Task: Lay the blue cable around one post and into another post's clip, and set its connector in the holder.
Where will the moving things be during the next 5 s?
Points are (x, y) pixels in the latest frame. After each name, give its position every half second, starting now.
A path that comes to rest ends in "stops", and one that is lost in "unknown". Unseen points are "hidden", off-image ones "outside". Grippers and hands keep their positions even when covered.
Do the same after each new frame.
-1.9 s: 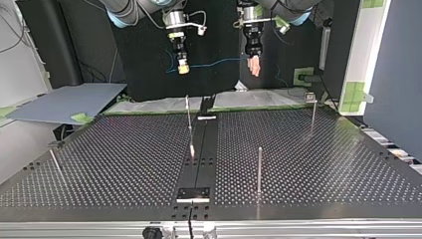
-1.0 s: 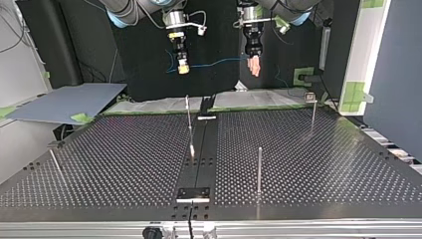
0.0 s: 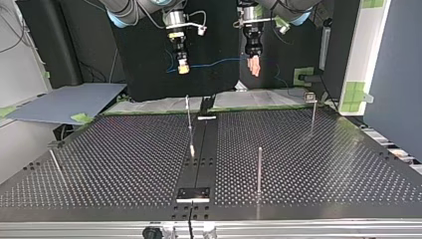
blue cable: (231, 59) (231, 59) (230, 58) (230, 57) (230, 57) (232, 59) (232, 67) (228, 85) (226, 100) (232, 119) (239, 140)
robot's left gripper: (254, 64) (254, 64) (254, 64) (254, 64) (254, 64) (255, 63) (262, 71) (266, 91) (277, 110) (299, 132) (309, 158)
robot's right gripper: (184, 69) (184, 69) (183, 65) (183, 64) (183, 64) (183, 66) (185, 75) (176, 94) (159, 109) (159, 120) (161, 135)

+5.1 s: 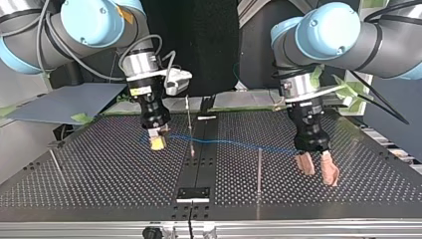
blue cable: (241, 145) (245, 161) (240, 167) (238, 165) (236, 164) (235, 163) (233, 160) (232, 156) (230, 152) (229, 148) (228, 145)
robot's left gripper: (315, 164) (322, 184) (301, 171) (296, 172) (287, 167) (283, 164) (281, 163) stops
robot's right gripper: (161, 138) (157, 160) (152, 174) (152, 171) (145, 157) (141, 144) (130, 129) (132, 106) (134, 83) (139, 60) (132, 57)

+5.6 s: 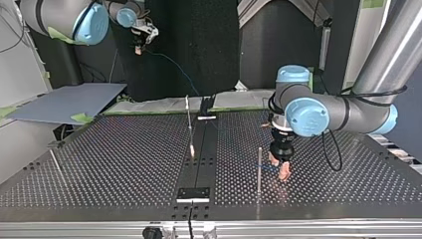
robot's left gripper: (279, 163) (280, 163) (280, 163) (279, 163) (279, 163) (279, 163) (278, 162) (279, 162) (277, 155) (278, 148) (299, 144)
robot's right gripper: (140, 49) (143, 59) (143, 70) (138, 81) (130, 93) stops

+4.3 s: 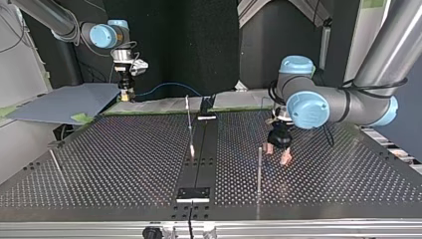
robot's left gripper: (277, 150) (290, 147) (316, 139) (321, 141) (306, 141) (290, 140) (285, 140) (292, 140) (295, 140) (294, 140) (291, 141)

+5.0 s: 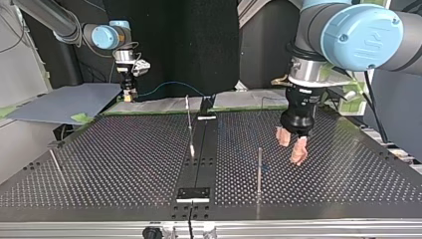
robot's left gripper: (291, 141) (291, 141) (291, 141) (284, 133) (260, 110) (238, 86) (226, 61) (207, 48) (213, 59) (198, 70) (189, 70)
robot's right gripper: (131, 97) (131, 97) (131, 97) (131, 97) (132, 96) (132, 95) (132, 95) (133, 94) (131, 100) (135, 100) (140, 100)

